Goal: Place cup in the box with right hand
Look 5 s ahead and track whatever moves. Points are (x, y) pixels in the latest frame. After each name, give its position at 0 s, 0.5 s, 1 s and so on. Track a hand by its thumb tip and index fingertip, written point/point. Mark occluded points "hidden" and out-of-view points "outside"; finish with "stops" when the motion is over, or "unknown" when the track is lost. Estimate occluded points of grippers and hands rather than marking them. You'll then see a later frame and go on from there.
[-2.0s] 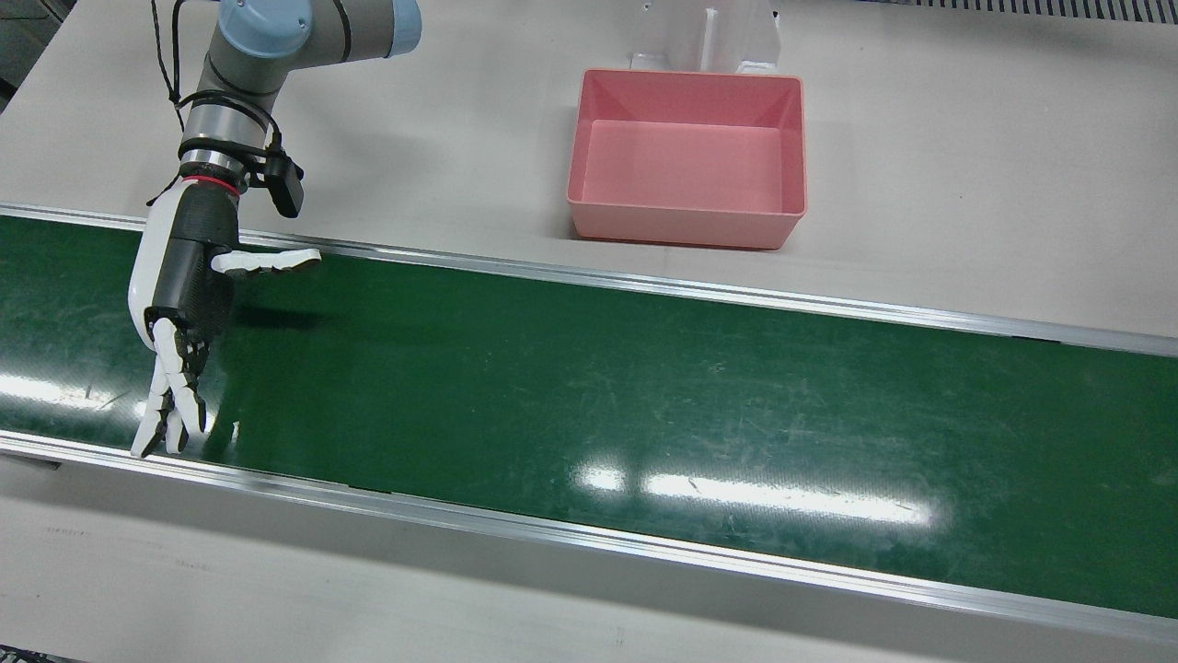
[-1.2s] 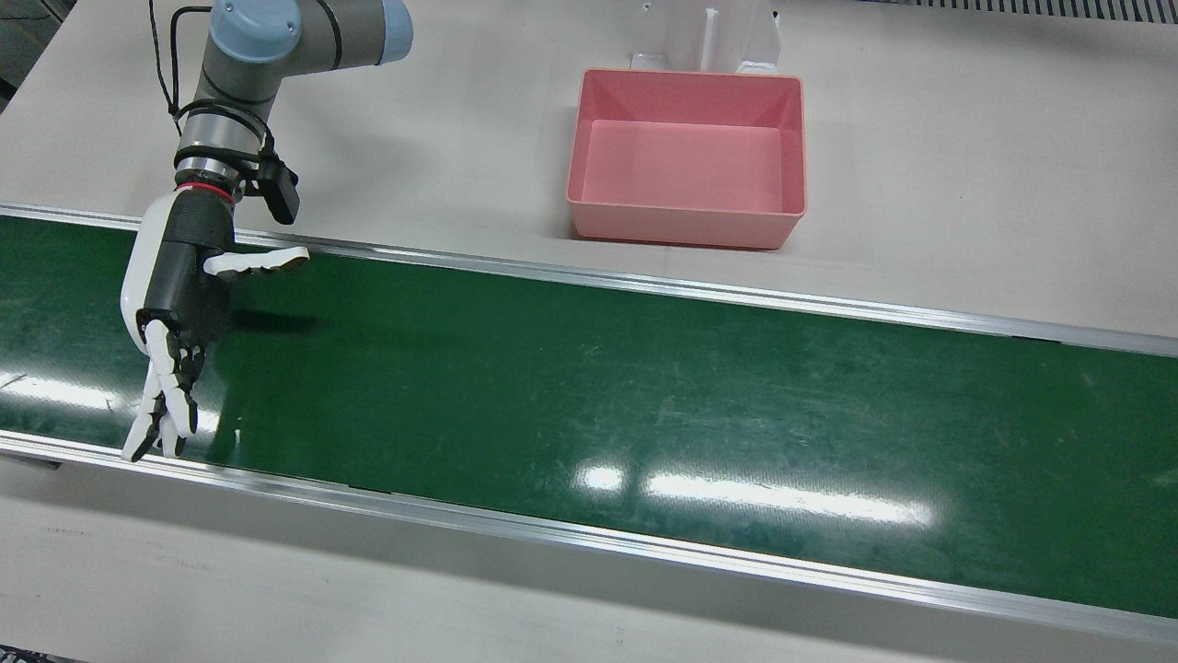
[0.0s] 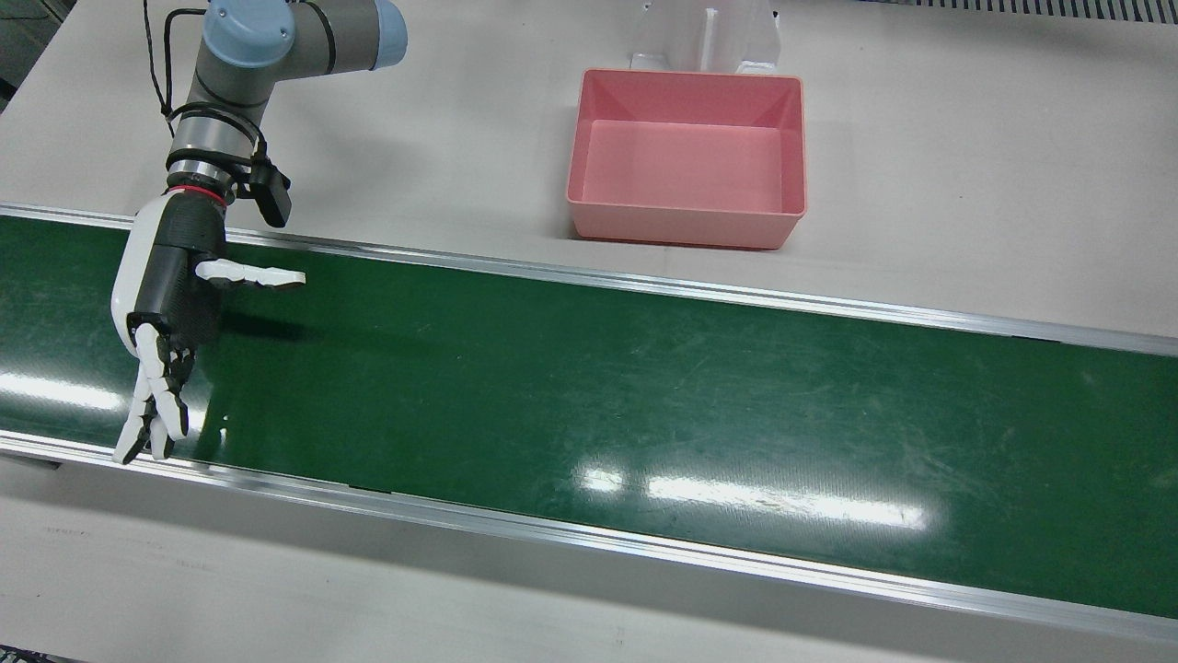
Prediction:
light blue plastic cup: hidden (1174, 491) (1131, 474) (1071, 457) (980, 444) (890, 430) (800, 416) (710, 403) (621, 391) (531, 379) (450, 368)
white five-fingered robot hand: (304, 278)/(180, 436) (313, 274)/(193, 436) (316, 277)/(198, 436) (320, 277)/(203, 437) (326, 274)/(211, 438) (331, 271)/(219, 438) (342, 273)/(231, 437) (354, 274)/(243, 437) (358, 277)/(249, 439) stops

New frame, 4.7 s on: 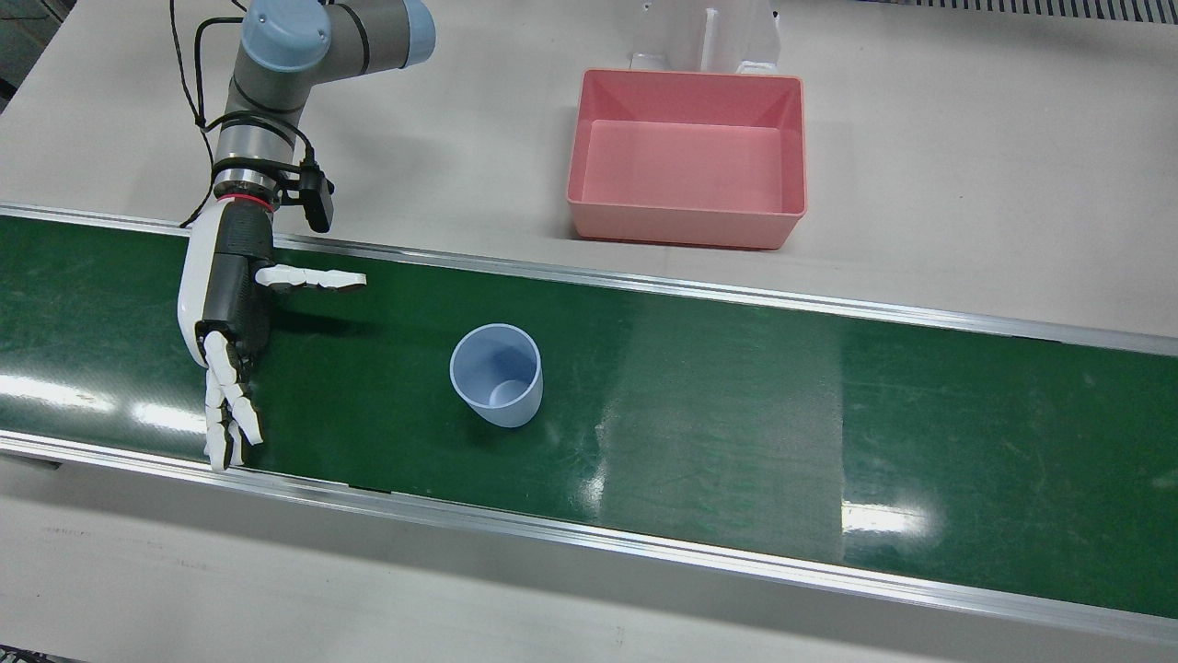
light blue plastic cup: (497, 374) (420, 365) (347, 356) (282, 345) (302, 275) (371, 172) (449, 91) (554, 88) (653, 87) (650, 119) (646, 151)
white five-fingered robot hand: (364, 280)/(258, 442) (363, 283)/(257, 444) (353, 294)/(259, 442) (324, 323)/(270, 431) (353, 257)/(328, 358) (415, 136)/(414, 249) (485, 42)/(503, 160) (578, 39)/(603, 143) (664, 36)/(694, 128) (624, 24)/(628, 141) (583, 12)/(563, 154)

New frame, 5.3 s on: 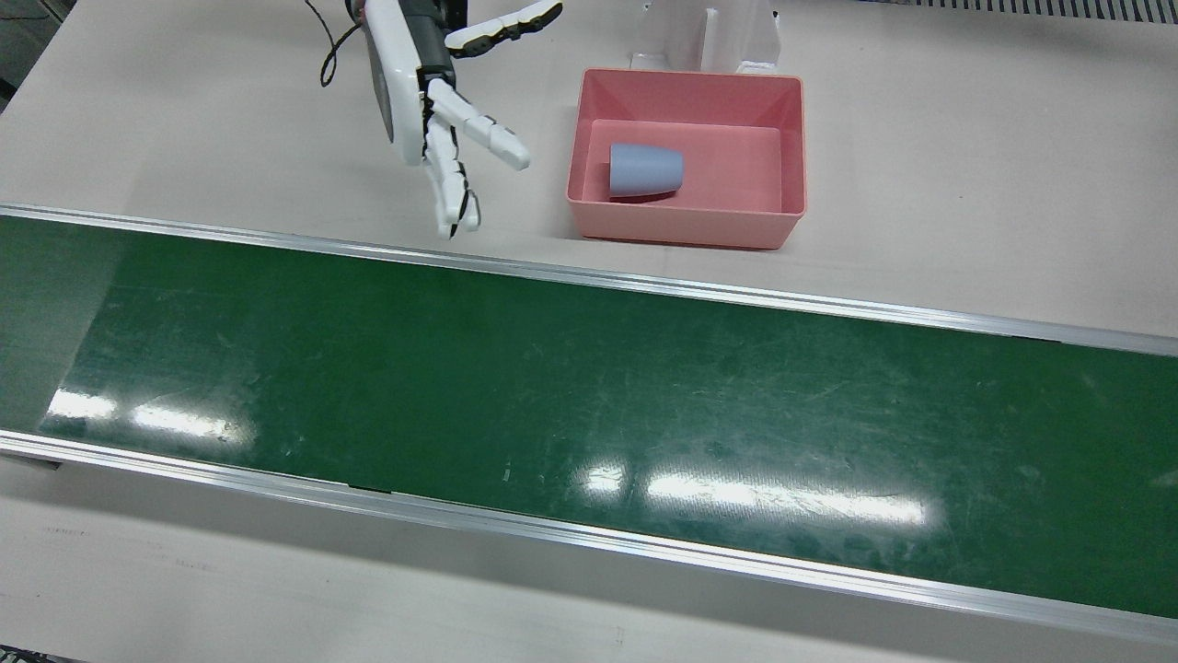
light blue plastic cup: (644, 169) (644, 160) (644, 142) (644, 127) stops
white five-fingered robot hand: (560, 6)/(525, 162) (329, 109)/(228, 298) outside outside outside outside outside outside outside outside outside

